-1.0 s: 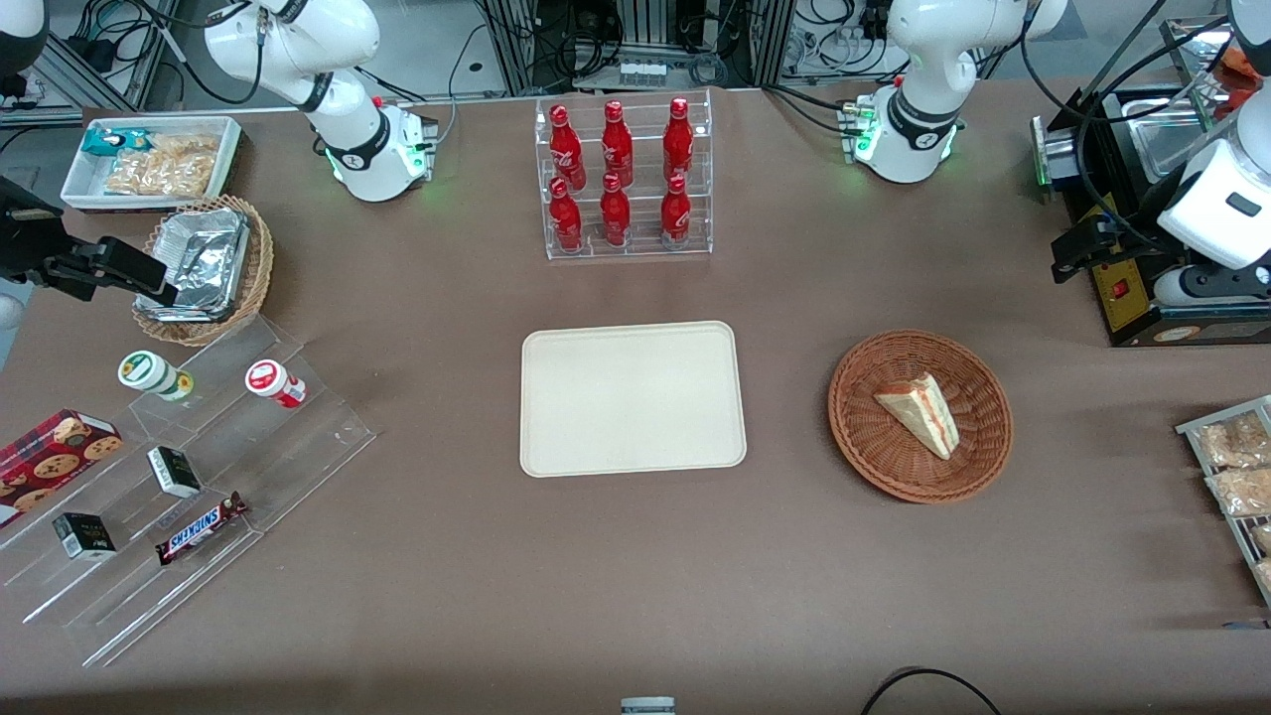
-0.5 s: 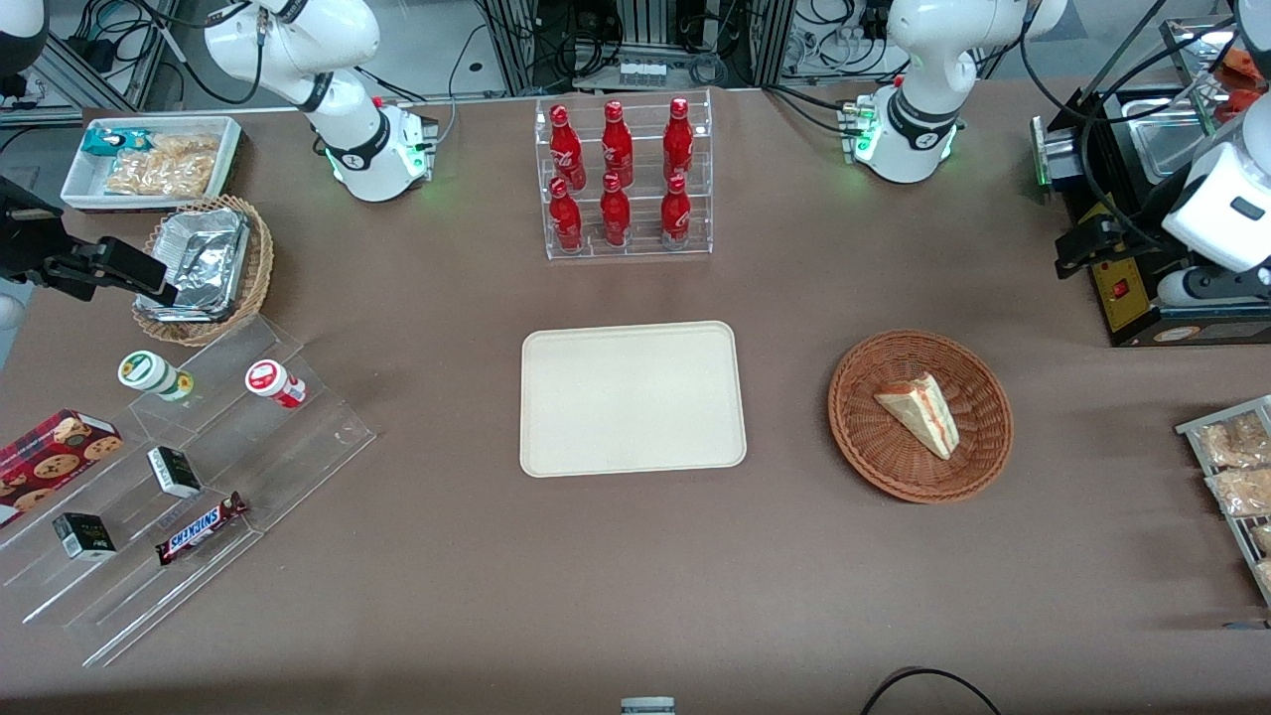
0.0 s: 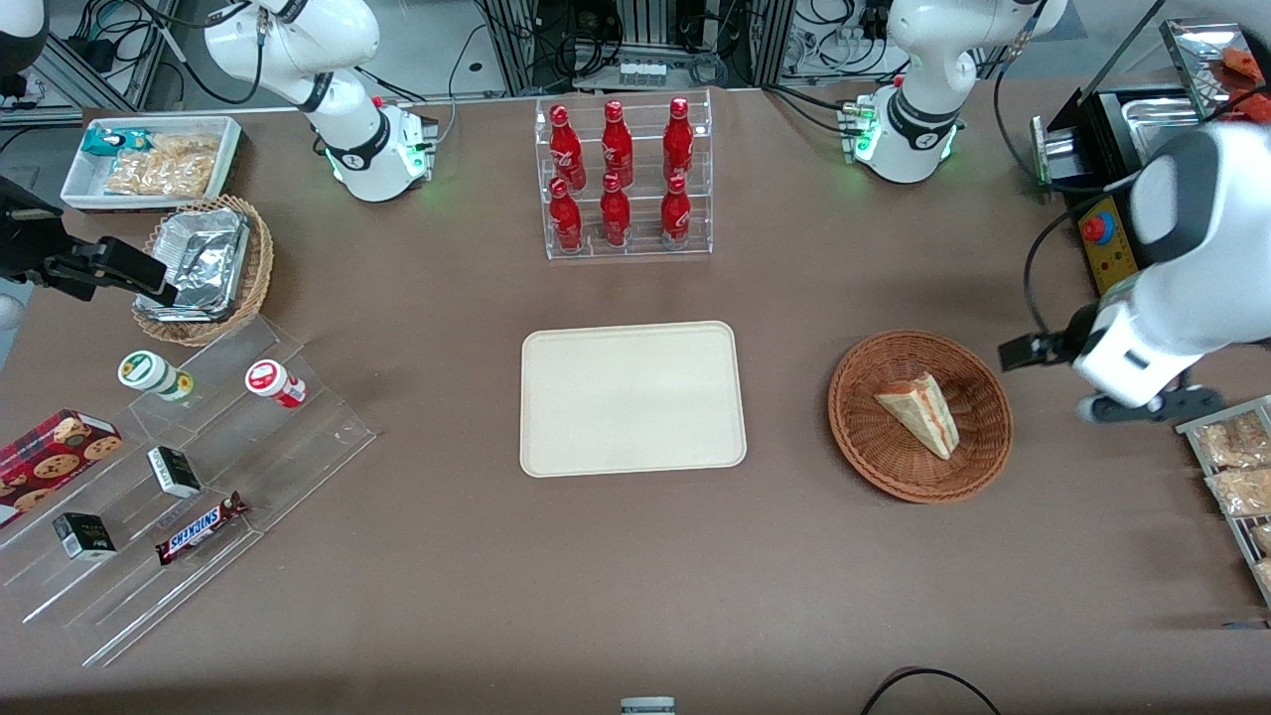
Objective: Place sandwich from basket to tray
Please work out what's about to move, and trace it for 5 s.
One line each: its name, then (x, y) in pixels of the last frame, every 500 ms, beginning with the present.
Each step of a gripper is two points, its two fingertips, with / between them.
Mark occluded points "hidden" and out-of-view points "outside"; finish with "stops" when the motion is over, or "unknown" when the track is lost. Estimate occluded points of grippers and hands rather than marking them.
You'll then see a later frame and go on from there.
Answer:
triangular sandwich: (919, 413) (919, 415) (919, 417) (919, 419) (911, 417) (886, 404) (763, 405) (671, 406) (646, 401) (635, 397) (635, 394)
gripper: (1004, 366)/(1072, 359) (926, 413)/(974, 384) (908, 403)/(950, 372) (900, 408)/(938, 379) (920, 405)/(931, 397) (895, 382)/(903, 377) (750, 362)/(759, 360) (657, 373)/(666, 372) (634, 369)/(642, 369) (617, 373)/(653, 373) (681, 372)/(743, 356)

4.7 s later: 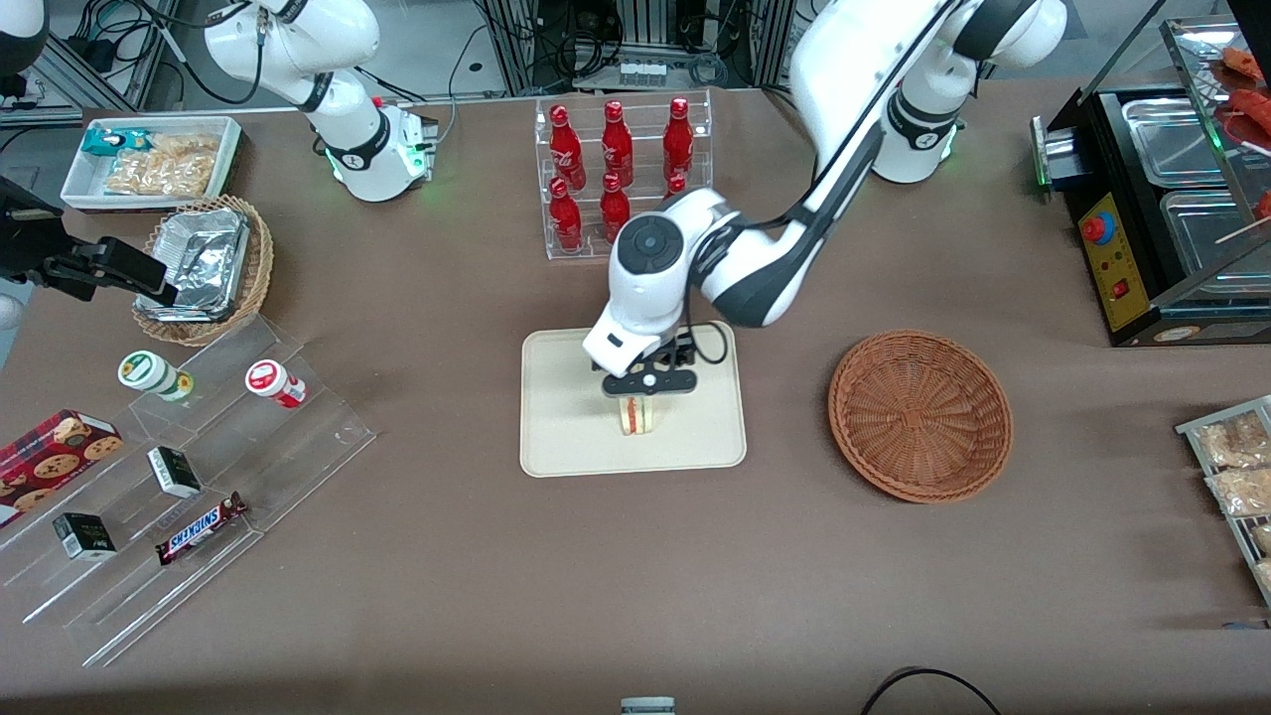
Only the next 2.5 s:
gripper: (616, 375)/(669, 370) (774, 371)/(837, 344) (922, 356)/(989, 324) (1037, 309)/(1111, 287) (1038, 274)/(1114, 261) (1047, 287)/(1128, 283)

